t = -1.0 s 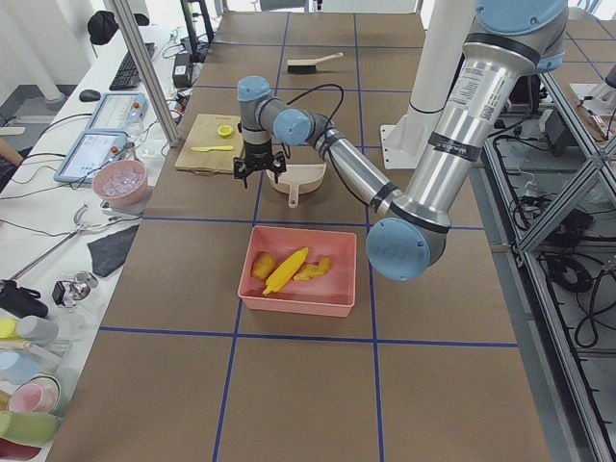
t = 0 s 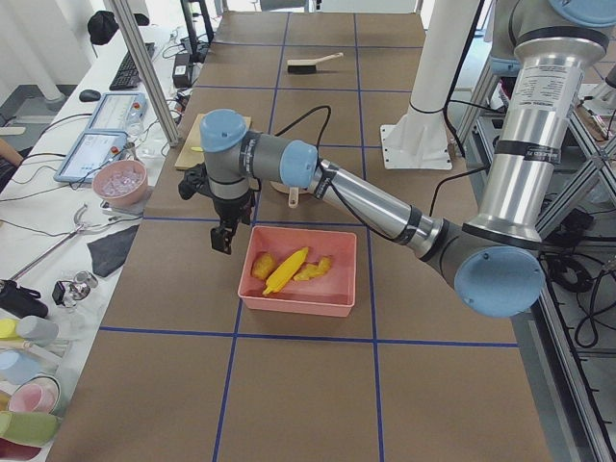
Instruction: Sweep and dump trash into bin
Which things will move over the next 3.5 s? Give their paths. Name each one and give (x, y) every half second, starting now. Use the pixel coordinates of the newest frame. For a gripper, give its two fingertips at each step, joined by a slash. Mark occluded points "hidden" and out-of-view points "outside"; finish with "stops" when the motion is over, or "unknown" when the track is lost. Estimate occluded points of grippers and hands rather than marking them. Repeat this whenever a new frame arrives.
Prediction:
robot's left gripper: (228, 252)/(246, 225) (256, 324)/(264, 289) (254, 347)/(259, 311) (251, 345)/(253, 310) (254, 340)/(255, 306) (249, 333)/(253, 300) (247, 328)/(251, 295) (247, 328)/(252, 295)

